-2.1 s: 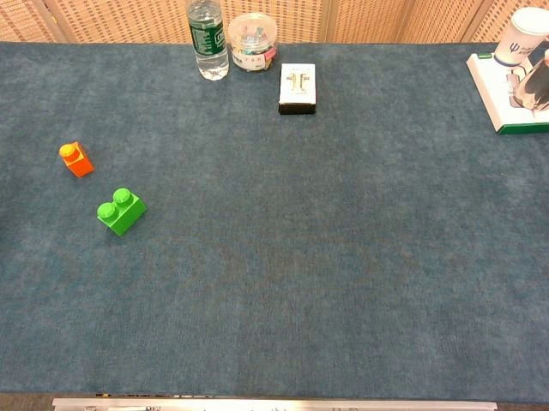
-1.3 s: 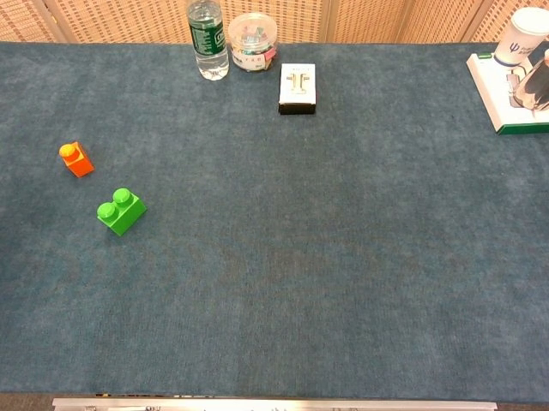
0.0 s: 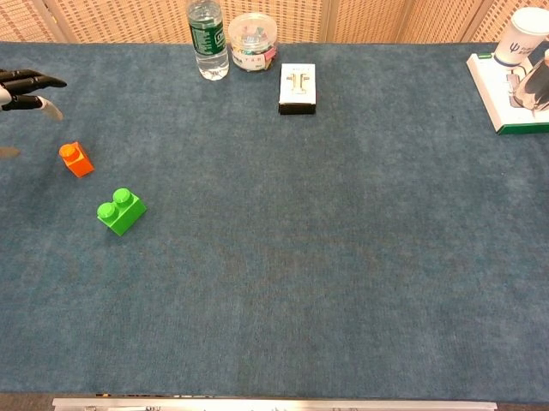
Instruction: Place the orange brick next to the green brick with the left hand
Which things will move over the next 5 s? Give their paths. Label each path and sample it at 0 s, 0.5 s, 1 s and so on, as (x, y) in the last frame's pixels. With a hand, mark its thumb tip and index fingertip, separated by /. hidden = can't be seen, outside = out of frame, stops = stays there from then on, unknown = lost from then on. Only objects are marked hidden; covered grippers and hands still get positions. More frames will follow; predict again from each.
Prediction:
orange brick: (76, 159) (76, 159) (76, 159) (76, 159) (76, 159) (76, 159) (76, 159) (76, 159) (76, 159) (71, 159) (60, 152)
left robot hand: (19, 152)/(62, 118) (28, 162)/(73, 134) (42, 164)/(87, 139) (48, 163)/(93, 142) (51, 164)/(94, 144) (61, 167)/(100, 149) (65, 166)/(101, 150) (63, 166)/(96, 152) (63, 164)/(88, 156) (59, 163)/(81, 154) (48, 156)/(70, 146)

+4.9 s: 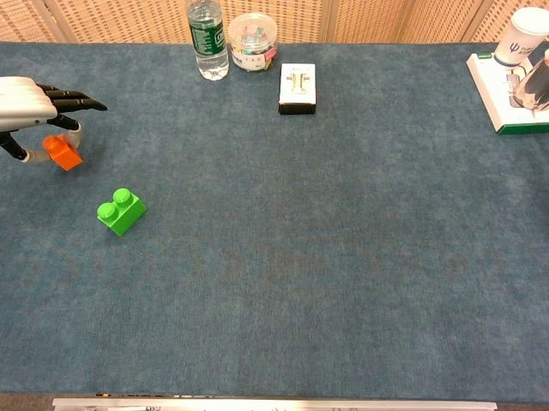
orange brick: (63, 152) (48, 152) (33, 163) (18, 165) (28, 176) (48, 188) (51, 191) (70, 195) (74, 198) (90, 198) (88, 198)
left robot hand: (51, 155)/(73, 146) (35, 158)/(59, 146) (21, 170)/(44, 157) (7, 172)/(28, 159) (17, 183)/(38, 170) (36, 195)/(58, 181) (39, 198)/(62, 183) (60, 202)/(81, 187) (65, 204)/(86, 189) (81, 205)/(100, 189) (79, 205)/(98, 189)

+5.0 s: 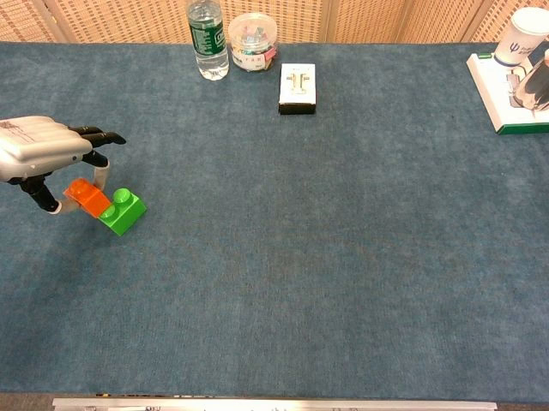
orange brick: (88, 198) (92, 200) (95, 201) (96, 200) (97, 203) (98, 205) (99, 204) (99, 208) (99, 209) (97, 209) (102, 200)
left robot hand: (79, 205)/(98, 189) (83, 207)/(101, 191) (85, 207)/(103, 193) (87, 207)/(106, 192) (88, 210)/(107, 196) (89, 213)/(109, 197) (90, 212)/(109, 197) (90, 215)/(109, 200) (91, 216)/(109, 201) (88, 216)/(106, 200) (88, 210)/(110, 190)

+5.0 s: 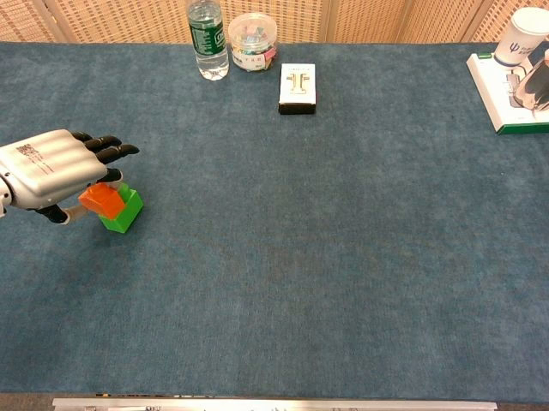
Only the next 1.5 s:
left robot hand: (88, 210)/(110, 190) (84, 208)/(133, 170) (69, 194)/(121, 147) (13, 168)/(47, 125)

